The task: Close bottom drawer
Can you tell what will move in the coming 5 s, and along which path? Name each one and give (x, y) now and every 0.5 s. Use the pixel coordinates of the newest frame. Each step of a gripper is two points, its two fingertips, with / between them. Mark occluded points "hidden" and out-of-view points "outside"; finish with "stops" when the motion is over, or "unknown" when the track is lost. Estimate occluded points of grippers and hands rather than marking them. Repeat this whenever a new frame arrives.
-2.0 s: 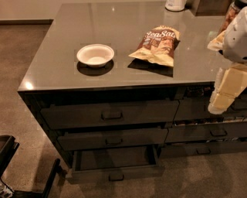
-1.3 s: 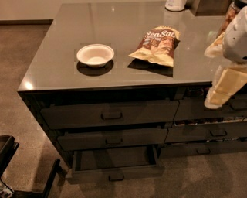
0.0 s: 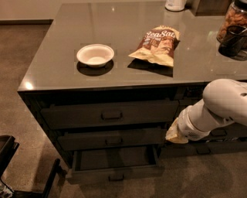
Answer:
robot gripper with yellow fingers: (167, 135)/(167, 139) (166, 139)/(166, 143) (162, 151)/(162, 154) (154, 157)/(154, 161) (150, 167)/(150, 169) (149, 170)/(149, 172) (146, 178)/(146, 181) (143, 183)/(143, 186) (142, 185)/(142, 188) (140, 184)/(140, 188) (139, 182)/(139, 185)

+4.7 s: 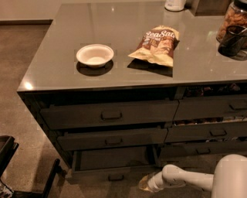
dark gray drawer: (115, 165) (115, 165) (115, 165) (115, 164) (115, 163) (115, 161) (115, 159) (115, 156) stops
robot gripper with yellow fingers: (140, 184)/(140, 187) (139, 181)/(139, 185) (138, 179)/(138, 182) (137, 176)/(137, 179) (137, 175)/(137, 178) (137, 172)/(138, 175) (138, 168)/(138, 170) (138, 164)/(138, 167) (138, 164)/(138, 167) (138, 162)/(138, 165) (139, 159)/(138, 162)

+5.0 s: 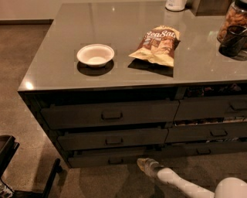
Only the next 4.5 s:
robot gripper with yellow fingers: (139, 159)/(138, 162) (138, 157)/(137, 160) (138, 157)/(137, 159) (138, 157)/(137, 159) (139, 153)/(138, 156) (141, 150)/(140, 153) (143, 150)/(142, 154) (143, 149)/(142, 158) (143, 147)/(144, 170) (143, 146)/(145, 178)

